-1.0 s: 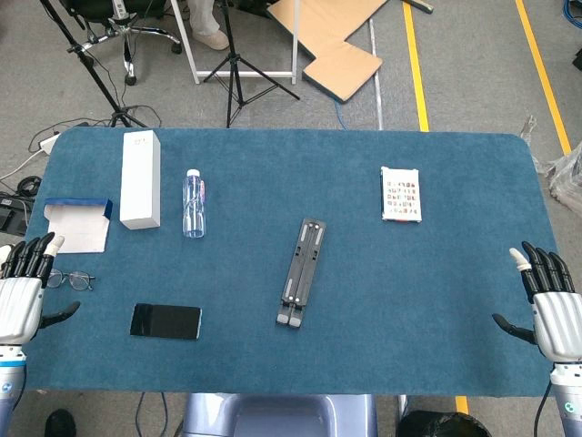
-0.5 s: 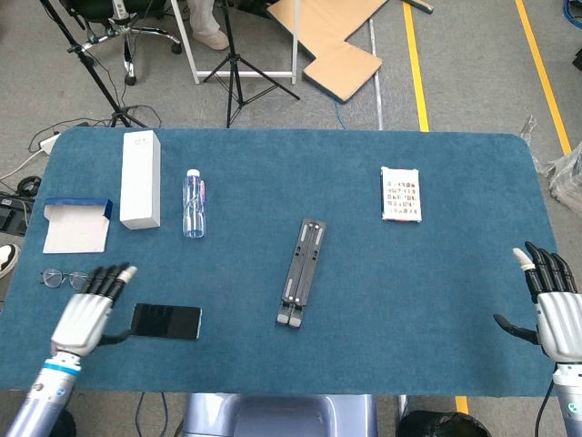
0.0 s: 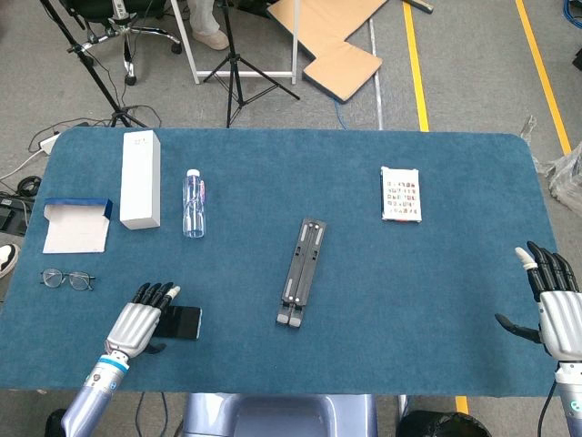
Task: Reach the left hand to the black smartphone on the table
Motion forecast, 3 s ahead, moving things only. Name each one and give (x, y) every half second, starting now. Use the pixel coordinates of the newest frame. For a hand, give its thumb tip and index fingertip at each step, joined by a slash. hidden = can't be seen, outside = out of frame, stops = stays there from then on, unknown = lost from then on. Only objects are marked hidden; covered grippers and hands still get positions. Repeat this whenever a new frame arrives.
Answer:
smartphone with black screen and blue back: (166, 321) (166, 315) (166, 315) (167, 314) (164, 318) (167, 301) (172, 293)
left robot hand: (165, 345)/(178, 288) (162, 334)/(175, 283) (165, 331)/(176, 285) (165, 329)/(179, 290) (157, 328)/(173, 308) (164, 297)/(178, 283) (174, 269)/(181, 218)

